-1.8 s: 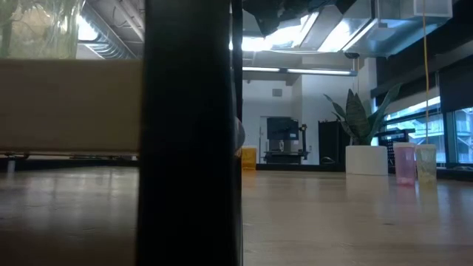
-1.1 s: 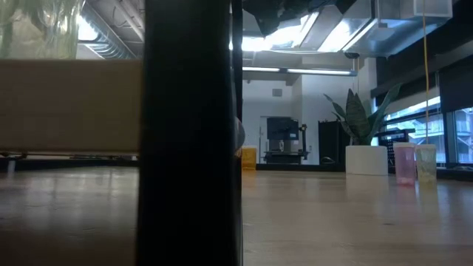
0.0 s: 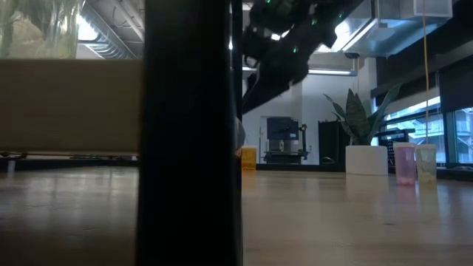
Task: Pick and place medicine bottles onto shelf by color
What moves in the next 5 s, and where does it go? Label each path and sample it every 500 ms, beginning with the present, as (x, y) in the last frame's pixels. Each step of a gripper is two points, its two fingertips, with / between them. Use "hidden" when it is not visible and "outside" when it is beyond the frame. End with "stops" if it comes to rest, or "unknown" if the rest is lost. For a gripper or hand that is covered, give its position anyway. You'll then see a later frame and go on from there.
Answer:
robot's right gripper: (242, 113)/(236, 115) (236, 134)/(228, 137) (236, 152)/(227, 151) (232, 150)/(225, 150) (227, 147)/(223, 147) (208, 124)/(208, 125) (190, 80)/(192, 81) (152, 104)/(156, 104) (151, 141)/(154, 140) stops

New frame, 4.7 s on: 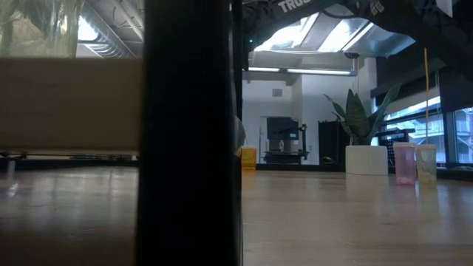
robot's left gripper: (65, 44)/(66, 34) (65, 44)/(66, 34) (65, 44)/(66, 34) (70, 47)/(73, 37) (101, 71)/(104, 67) (128, 110)/(124, 115) (150, 127)/(148, 131) (158, 139)/(154, 140) (163, 147)/(158, 151) (166, 155)/(162, 159) (164, 156)/(161, 160)
robot's right gripper: (149, 141)/(153, 140) (148, 141)/(153, 140) (145, 135)/(152, 135) (161, 107)/(166, 110) (199, 54)/(204, 57) (236, 2)/(239, 8) (250, 1)/(251, 7) stops

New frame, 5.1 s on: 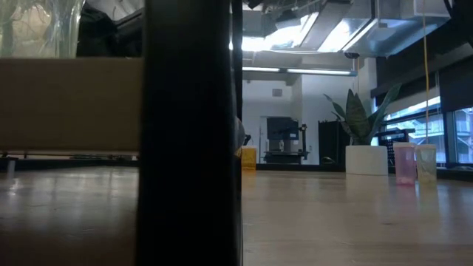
robot's left gripper: (163, 156)/(161, 160) (162, 157)/(162, 160) (162, 157)/(162, 159) (162, 158)/(162, 159) (162, 158)/(162, 159) (161, 152)/(160, 152) (153, 99)/(149, 94) (101, 51)/(86, 39) (66, 61)/(43, 49) (49, 89)/(19, 79) (25, 87)/outside
robot's right gripper: (251, 2)/(251, 8) (251, 2)/(251, 7) (251, 8)/(253, 13) (252, 10)/(254, 15) (252, 10)/(254, 15) (252, 10)/(254, 15) (251, 2)/(250, 10) outside outside stops

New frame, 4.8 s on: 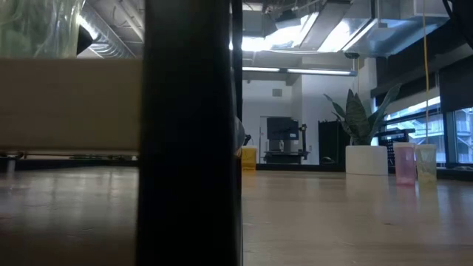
robot's left gripper: (29, 88)/outside (26, 89)/outside (34, 90)/(1, 79) (38, 101)/(7, 92) (24, 97)/outside (24, 96)/outside (21, 91)/outside (23, 93)/outside (30, 93)/outside (32, 96)/outside (38, 87)/outside

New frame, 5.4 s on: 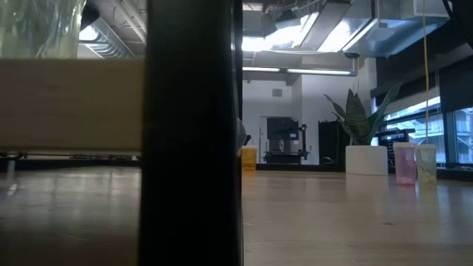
robot's left gripper: (47, 63)/outside (101, 27)/outside (143, 40)/(126, 23) (165, 75)/(162, 71) (202, 86)/(207, 83) (208, 96)/(213, 94) (214, 99)/(221, 97) (217, 123)/(226, 121) (228, 139)/(239, 139) (225, 142)/(236, 141) (220, 148)/(232, 148)
robot's right gripper: outside outside outside outside (271, 22)/(268, 30) (276, 34)/(274, 41) (266, 22)/(263, 31) (264, 21)/(261, 30) (261, 20)/(258, 29) (259, 19)/(256, 27) (258, 19)/(255, 27)

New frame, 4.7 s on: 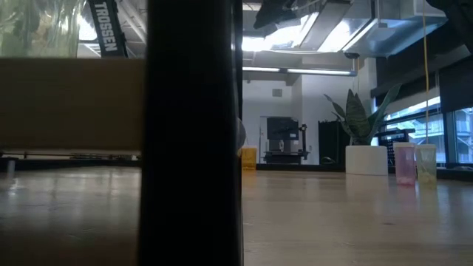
robot's left gripper: (225, 142)/(236, 142) (222, 150)/(235, 148) (227, 146)/(244, 146) (227, 145)/(245, 146) (228, 151)/(246, 149) (228, 133)/(245, 132) (226, 135)/(244, 134) (223, 143)/(242, 144) (225, 152)/(243, 154) (228, 150)/(245, 151) (230, 149)/(244, 150)

